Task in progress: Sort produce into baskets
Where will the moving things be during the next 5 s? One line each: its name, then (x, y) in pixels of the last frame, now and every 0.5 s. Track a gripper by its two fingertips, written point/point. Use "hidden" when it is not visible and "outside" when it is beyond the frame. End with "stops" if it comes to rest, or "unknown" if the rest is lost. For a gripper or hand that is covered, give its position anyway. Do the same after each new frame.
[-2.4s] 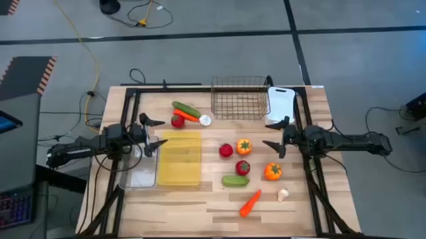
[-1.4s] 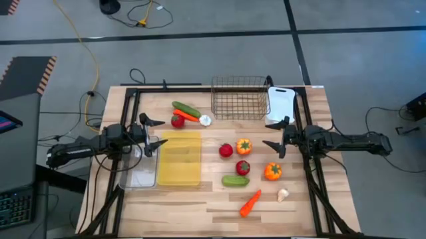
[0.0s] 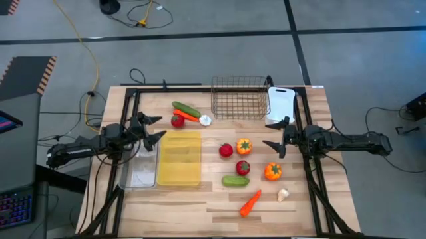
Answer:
red tomato: (178, 121) (178, 121) (178, 121) (178, 121) (178, 121) (176, 119) (174, 115) (164, 121) (149, 141) (142, 153) (140, 157)
robot's left gripper: (163, 118)/(167, 130) (159, 104)/(168, 113) (165, 99)/(178, 106) (171, 112)/(182, 120) (172, 118)/(183, 125) (173, 117)/(181, 122) (173, 113)/(180, 119) (162, 115)/(168, 122) (142, 141)/(151, 145) (138, 149)/(148, 154) (138, 151)/(148, 156)

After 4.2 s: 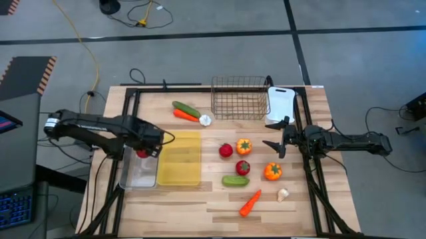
red tomato: (143, 151) (141, 154) (140, 157) (145, 159) (152, 158) stops
robot's left gripper: (140, 147)/(149, 151) (137, 152)/(148, 157) (138, 151)/(148, 156) (136, 151)/(149, 158) (142, 148)/(155, 156) (162, 138)/(173, 145) (172, 132)/(182, 140) (171, 129)/(182, 138) (171, 127)/(182, 136) stops
robot's right gripper: (262, 141)/(265, 126) (262, 141)/(265, 126) (262, 141)/(265, 126) (262, 141)/(265, 126) (262, 141)/(265, 126) (262, 141)/(265, 126) (262, 141)/(265, 126) (266, 140)/(265, 126) (254, 146)/(255, 130) (244, 152)/(246, 137) (242, 153)/(245, 139)

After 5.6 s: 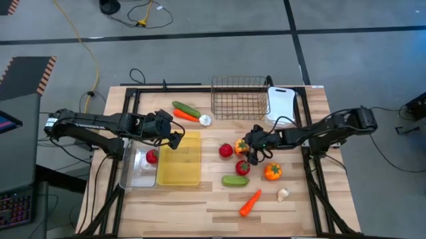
orange bell pepper: (242, 147) (242, 147) (241, 147) (236, 143) (222, 136) (216, 128) (215, 126) (214, 125) (214, 125) (207, 128) (188, 134)
robot's left gripper: (171, 125)/(182, 134) (171, 124)/(182, 133) (172, 124)/(182, 133) (180, 123)/(190, 133) (186, 124)/(196, 130) (197, 124)/(205, 130) (207, 125)/(214, 131) (209, 121)/(216, 128) (210, 122)/(215, 127) (210, 122)/(215, 127) (199, 119)/(204, 124)
robot's right gripper: (241, 154)/(244, 141) (241, 153)/(244, 141) (239, 153)/(242, 140) (234, 149)/(236, 136) (221, 143)/(222, 127) (216, 136)/(218, 119) stops

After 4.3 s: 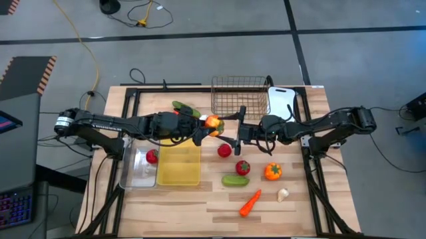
red tomato: (152, 157) (152, 157) (152, 157) (152, 157) (152, 157) (151, 161) (147, 166) stops
orange bell pepper: (214, 125) (195, 132) (176, 138) (160, 141) (144, 144) (139, 150) stops
red tomato: (224, 151) (224, 151) (224, 151) (224, 151) (224, 151) (224, 151) (224, 151) (224, 151) (224, 151) (224, 149) (222, 141)
robot's left gripper: (210, 122)/(215, 127) (207, 120)/(213, 126) (178, 130)/(184, 136) (132, 144)/(141, 149) (133, 138)/(142, 144) (132, 138)/(143, 145) (140, 137)/(150, 144) (143, 133)/(154, 141) (143, 133)/(154, 140) (147, 130)/(157, 137) (174, 118)/(180, 129)
robot's right gripper: (216, 136)/(218, 118) (216, 138)/(218, 118) (221, 140)/(223, 121) (228, 143)/(229, 125) (229, 144)/(230, 126) (229, 144)/(230, 126) (228, 145)/(232, 129) (228, 149)/(234, 134) (220, 155)/(226, 141) (221, 156)/(226, 144) (217, 146)/(223, 134)

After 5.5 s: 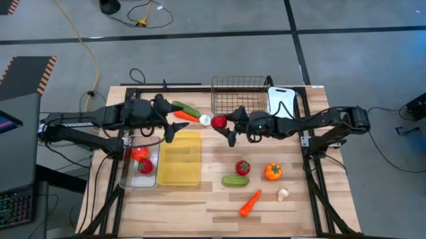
red tomato: (219, 123) (217, 122) (218, 123) (218, 123) (218, 123) (218, 122) (217, 122) (214, 124) (196, 130) (161, 138) (146, 143)
robot's left gripper: (184, 109)/(189, 123) (207, 114)/(210, 129) (217, 117)/(220, 132) (218, 118)/(222, 132) (219, 116)/(223, 130) (219, 117)/(223, 129) (219, 117)/(223, 129) (218, 119)/(221, 131) (196, 128)/(199, 139) (144, 140)/(151, 149) (140, 141)/(148, 150)
robot's right gripper: (214, 128)/(219, 116) (215, 127)/(216, 118) (215, 127)/(216, 118) (215, 127)/(216, 118) (215, 126)/(216, 117) (215, 127)/(216, 117) (215, 127)/(216, 117) (217, 129)/(217, 118) (223, 128)/(224, 116) (225, 131)/(226, 119) (225, 132)/(227, 120)

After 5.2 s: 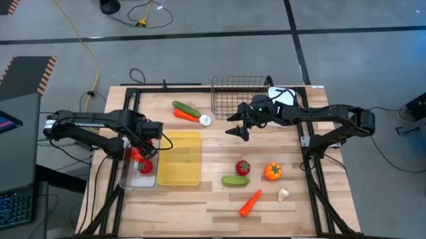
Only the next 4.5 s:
red tomato: (243, 168) (243, 168) (243, 168) (243, 168) (243, 168) (243, 168) (238, 162) (229, 151) (221, 141) (216, 133)
robot's left gripper: (141, 143)/(148, 152) (140, 142)/(148, 153) (148, 138)/(156, 149) (150, 136)/(159, 147) (150, 135)/(159, 146) (153, 135)/(162, 146) (153, 135)/(162, 145) (160, 131)/(169, 142) (191, 123)/(197, 134) (203, 121)/(206, 133)
robot's right gripper: (225, 132)/(227, 120) (225, 132)/(227, 120) (228, 145)/(228, 132) (237, 166)/(233, 151) (243, 173)/(240, 156) (246, 174)/(243, 157) (243, 176)/(240, 160) (241, 174)/(238, 160) (224, 151)/(224, 135) (214, 140)/(217, 122)

